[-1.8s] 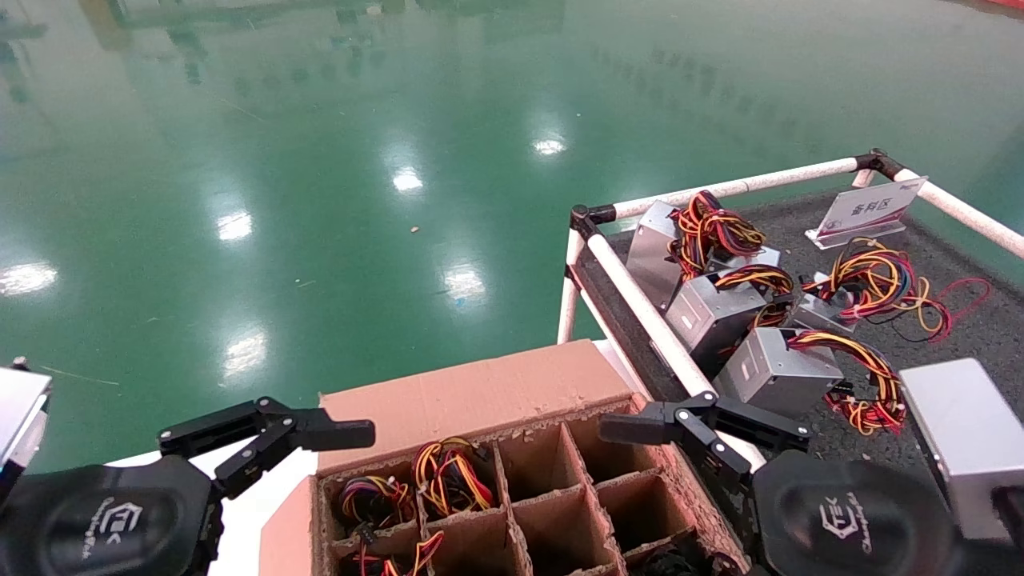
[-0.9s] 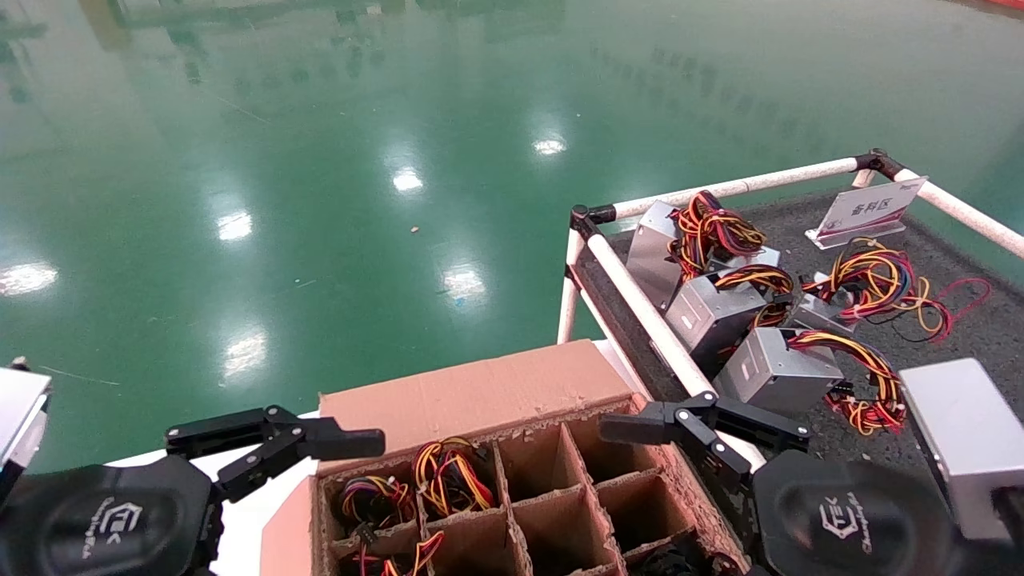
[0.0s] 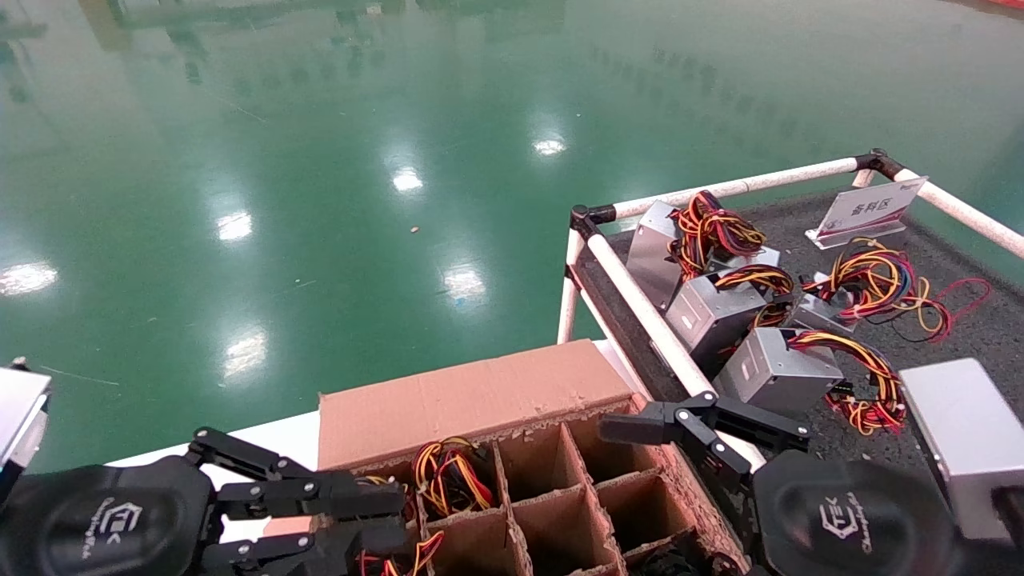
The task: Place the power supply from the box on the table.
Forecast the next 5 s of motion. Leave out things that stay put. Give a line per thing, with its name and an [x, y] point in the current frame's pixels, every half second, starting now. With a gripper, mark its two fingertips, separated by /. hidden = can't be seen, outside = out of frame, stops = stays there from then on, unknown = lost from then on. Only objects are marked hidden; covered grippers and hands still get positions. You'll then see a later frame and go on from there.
gray power supply with colored cables: [459, 499] [459, 499] [459, 499] [459, 499] [459, 499] [459, 499] [459, 499] [459, 499] [459, 497] [459, 484] [497, 421]
robot's left gripper: [316, 540]/[319, 501] [318, 524]/[319, 514] [317, 535]/[319, 504] [304, 571]/[313, 477] outside/[300, 456] outside/[295, 451] stops
robot's right gripper: outside/[600, 470] outside/[599, 474] outside/[584, 509] outside/[538, 506] [451, 549]/[484, 481] [434, 546]/[468, 482] [434, 539]/[463, 487] [440, 519]/[456, 492] [442, 519]/[447, 511] [446, 475]/[449, 472] [491, 370]/[493, 367]

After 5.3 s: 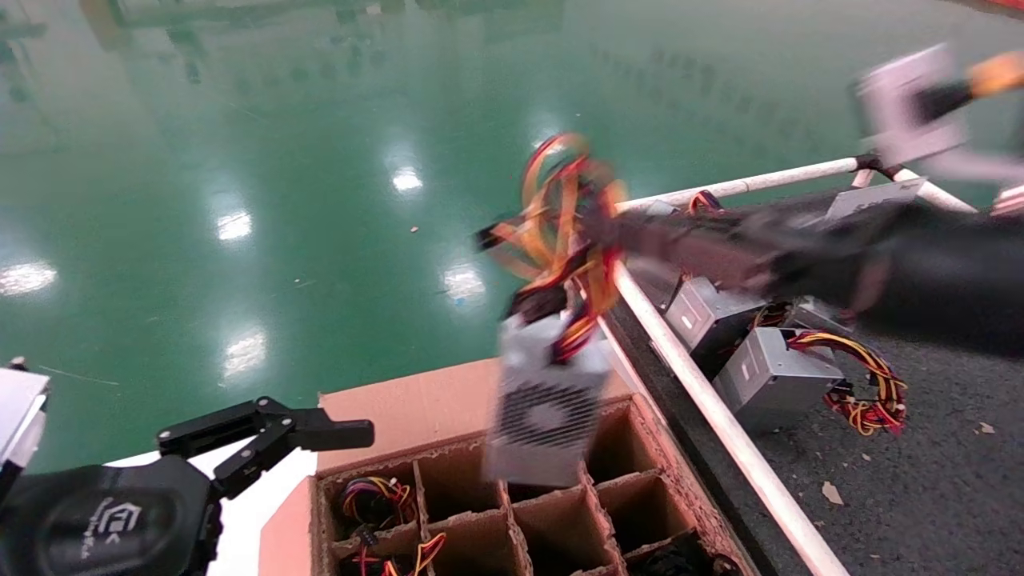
gray power supply with colored cables: [550, 352] [885, 264] [943, 290] [989, 314] [992, 331] [984, 347] [934, 360] [885, 373] [889, 385] [894, 398] [896, 403]
robot's right gripper: [596, 256]/[598, 254] [926, 81]/[927, 80] outside outside outside outside outside [941, 264]/[943, 264] [905, 312]/[907, 311] [911, 344]/[914, 343] [912, 349]/[922, 344]

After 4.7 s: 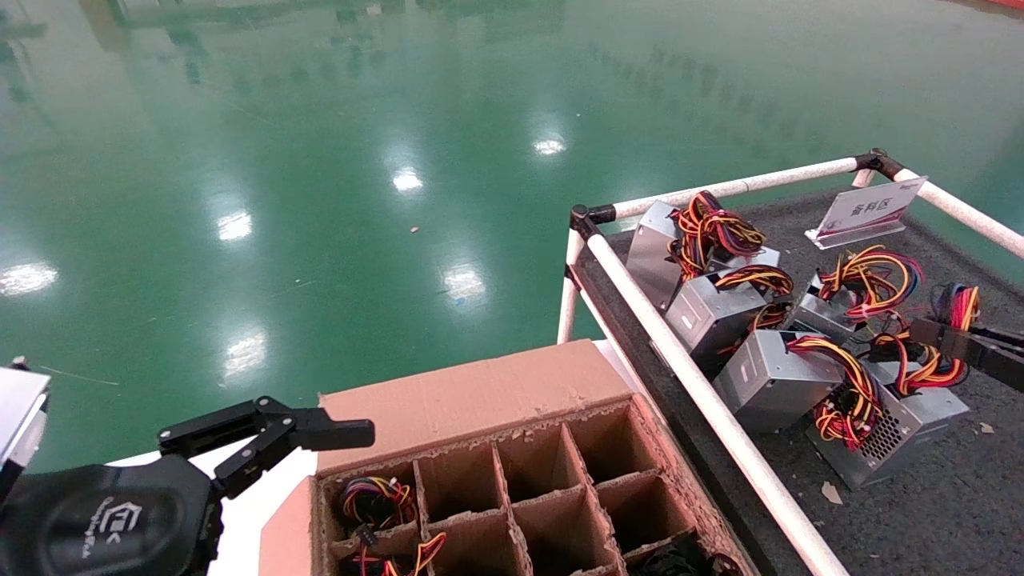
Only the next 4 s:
robot's right gripper: [911, 345]/[915, 343] [923, 362]/[939, 353] [964, 404]/[999, 375] [926, 334]/[965, 298] [864, 318]/[898, 273] [782, 354]/[808, 295] [700, 425]/[717, 343] [621, 561]/[628, 430] outside/[590, 485]

